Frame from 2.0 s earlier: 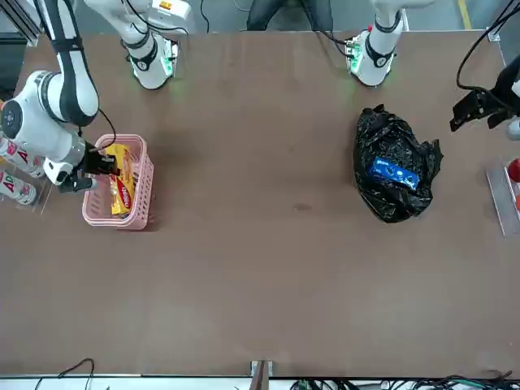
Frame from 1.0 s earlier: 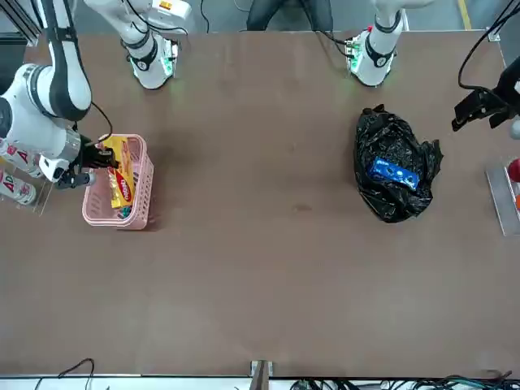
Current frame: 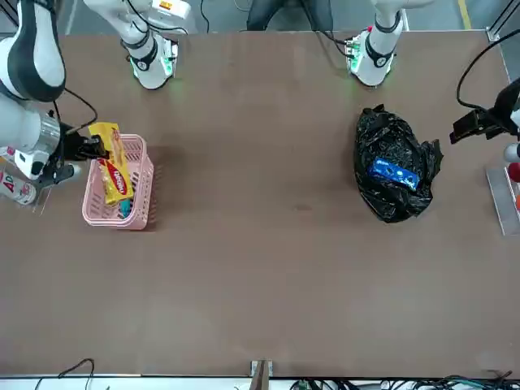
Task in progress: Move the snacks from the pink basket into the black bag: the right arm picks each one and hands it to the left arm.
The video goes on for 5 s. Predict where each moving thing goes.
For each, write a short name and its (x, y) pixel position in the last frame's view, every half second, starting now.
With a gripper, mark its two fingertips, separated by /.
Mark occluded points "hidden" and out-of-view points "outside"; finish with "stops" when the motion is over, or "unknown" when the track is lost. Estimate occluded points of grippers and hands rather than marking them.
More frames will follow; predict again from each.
yellow snack box: (112, 163) (148, 154) (184, 146) (220, 137) (240, 137) (250, 135) (253, 134) (254, 136) (255, 136) (258, 131) (264, 128)
left gripper: (108, 156)/(102, 140) (142, 145)/(138, 129) (175, 134)/(174, 119) (209, 124)/(210, 108) (226, 120)/(231, 107) (235, 117)/(241, 106) (237, 116)/(244, 107) (238, 117)/(245, 108) (239, 117)/(246, 108) (242, 113)/(249, 106) (248, 112)/(254, 104)
right gripper: (452, 143)/(454, 125) (424, 154)/(426, 136) (397, 164)/(398, 147) (370, 175)/(370, 158) (346, 172)/(343, 160) (321, 172)/(316, 163) (296, 171)/(291, 162) (276, 172)/(271, 161) (263, 172)/(259, 158) (266, 170)/(260, 154) (266, 162)/(261, 146)

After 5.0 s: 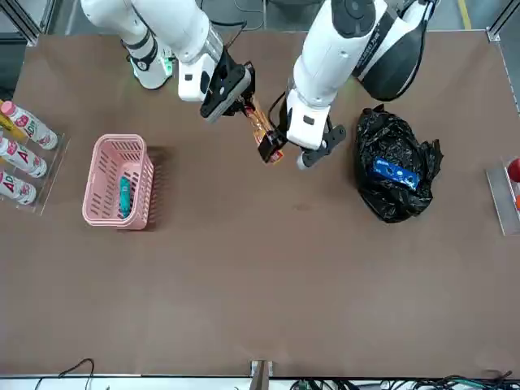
yellow snack box: (264, 128) (266, 125) (267, 124) (268, 122) (269, 120) (270, 119) (270, 119) (293, 120) (352, 146) (399, 144) (398, 145)
left gripper: (248, 112)/(254, 104) (251, 112)/(259, 104) (253, 112)/(260, 104) (254, 110)/(261, 102) (255, 109)/(263, 101) (256, 108)/(265, 98) (254, 112)/(270, 95) (245, 117)/(273, 89) (226, 131)/(250, 106) (193, 144)/(196, 127) (160, 166)/(162, 151)
right gripper: (266, 162)/(261, 146) (273, 157)/(267, 144) (270, 157)/(265, 144) (269, 152)/(269, 141) (269, 148)/(272, 137) (270, 145)/(277, 136) (276, 149)/(283, 139) (303, 158)/(310, 146) (365, 169)/(371, 157) (418, 160)/(421, 149) (416, 158)/(419, 148)

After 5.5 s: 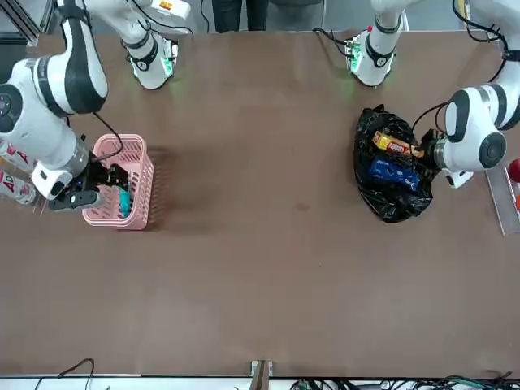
yellow snack box: (398, 145) (399, 158) stops
left gripper: (128, 189)/(128, 175) (128, 190)/(128, 176) (120, 193)/(121, 179) (122, 193)/(125, 180) (124, 193)/(128, 180) (128, 194)/(133, 181) stops
right gripper: (414, 157)/(417, 147) (414, 169)/(418, 156) (419, 180)/(421, 149) (428, 186)/(428, 166) (437, 193)/(435, 183) (443, 151)/(444, 132) (442, 151)/(443, 132) (440, 151)/(441, 132) (433, 161)/(434, 143) (439, 169)/(439, 150) (448, 174)/(445, 154)

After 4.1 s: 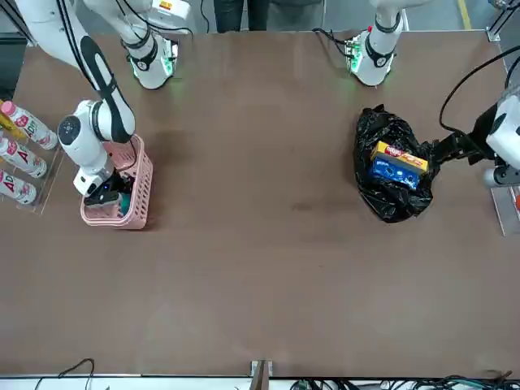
teal snack packet: (125, 197) (125, 197) (125, 197) (125, 196) (124, 196) (124, 196) (123, 195) (119, 191) (112, 184) (111, 181) (115, 176)
left gripper: (128, 197)/(134, 184) (128, 197)/(134, 184) (128, 198)/(134, 185) (128, 198)/(134, 187) (128, 199)/(133, 189) (128, 199)/(133, 189) (128, 198)/(133, 189) (124, 195)/(128, 183) (118, 189)/(119, 175) (118, 185)/(117, 170) (121, 176)/(120, 162)
right gripper: (431, 163)/(433, 145) (441, 170)/(440, 151) (448, 173)/(446, 153) (452, 168)/(450, 147) (455, 163)/(454, 142) stops

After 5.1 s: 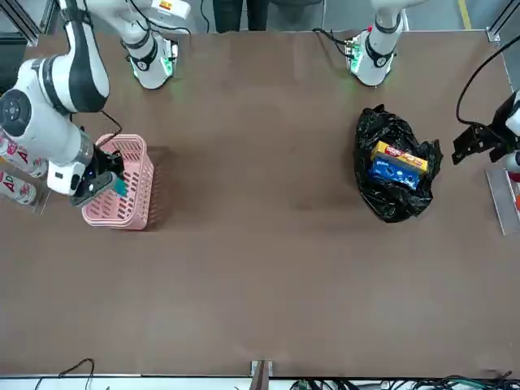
teal snack packet: (115, 175) (150, 161) (188, 150) (221, 146) (244, 144) (271, 145) (294, 147) (300, 150) (308, 149) (314, 146) (314, 143)
left gripper: (122, 175)/(121, 161) (158, 164)/(158, 149) (197, 155)/(198, 138) (229, 153)/(229, 137) (248, 157)/(247, 145) (270, 160)/(271, 149) (289, 164)/(291, 152) (295, 167)/(296, 154) (304, 165)/(302, 151) (311, 162)/(307, 149) (313, 160)/(308, 147)
right gripper: (454, 164)/(454, 142) (452, 172)/(454, 153) (441, 176)/(444, 160) (415, 178)/(417, 164) (387, 178)/(389, 159) (361, 169)/(366, 137) (340, 157)/(346, 115) (334, 143)/(340, 99) (326, 154)/(324, 110) (326, 157)/(320, 114) (322, 151)/(320, 124)

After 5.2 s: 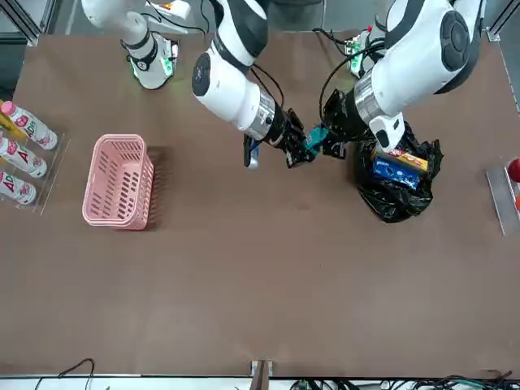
teal snack packet: (314, 142) (314, 141) (315, 141) (360, 148) (389, 154) (395, 158) (392, 168) stops
left gripper: (314, 158)/(308, 145) (314, 164)/(307, 137) (312, 170)/(308, 132) (298, 179)/(288, 146) (267, 182)/(266, 171) (242, 185)/(244, 173) (208, 193)/(211, 180) (172, 190)/(173, 175) (145, 179)/(145, 162) (116, 155)/(115, 136) (92, 129)/(89, 107)
right gripper: (320, 146)/(321, 128) (318, 144)/(321, 130) (321, 142)/(324, 128) (368, 149)/(370, 137) (399, 158)/(400, 148) (404, 163)/(405, 151) (403, 173)/(405, 155) (418, 177)/(420, 150) (437, 184)/(437, 157) (448, 174)/(451, 158) (442, 149)/(442, 128)

